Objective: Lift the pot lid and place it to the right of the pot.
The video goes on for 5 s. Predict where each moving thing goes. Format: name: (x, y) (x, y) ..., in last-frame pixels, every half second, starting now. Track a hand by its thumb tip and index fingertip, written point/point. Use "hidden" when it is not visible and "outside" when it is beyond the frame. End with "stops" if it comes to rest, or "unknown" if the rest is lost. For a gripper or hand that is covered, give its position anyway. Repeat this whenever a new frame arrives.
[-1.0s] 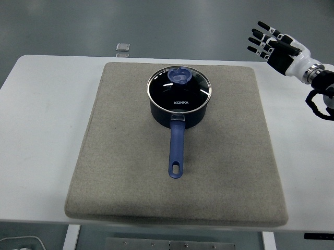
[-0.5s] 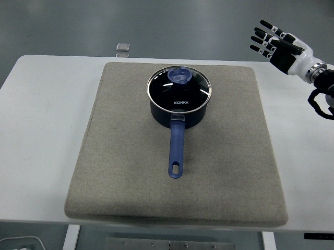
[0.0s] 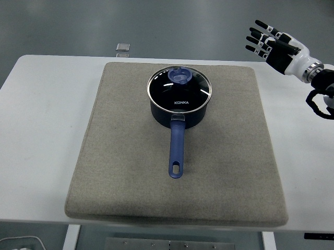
black and white robot hand: (252, 33)/(256, 21) (246, 38)/(249, 24) (224, 46)/(225, 24) (203, 59)/(198, 30) (197, 77)/(183, 43) (194, 80)/(171, 49) (193, 87)/(166, 59) (193, 85)/(165, 60) (190, 88)/(163, 66) (189, 86)/(170, 68) (189, 84)/(169, 66)

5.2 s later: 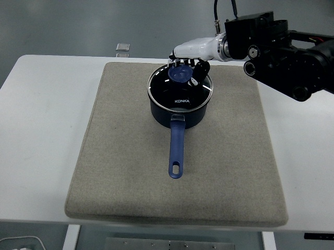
glass pot lid with blue knob: (180, 87) (199, 75) (223, 69) (240, 80) (243, 92) (242, 100) (239, 103) stops
black and white robot hand: (189, 83)/(169, 66) (208, 72)/(190, 53) (230, 66)/(215, 47) (248, 78)/(234, 59) (250, 90)/(238, 71) (249, 99)/(237, 80) (244, 94)/(229, 70) (232, 82)/(221, 55) (218, 65)/(215, 40) (216, 41)/(219, 26) (222, 31)/(228, 23)

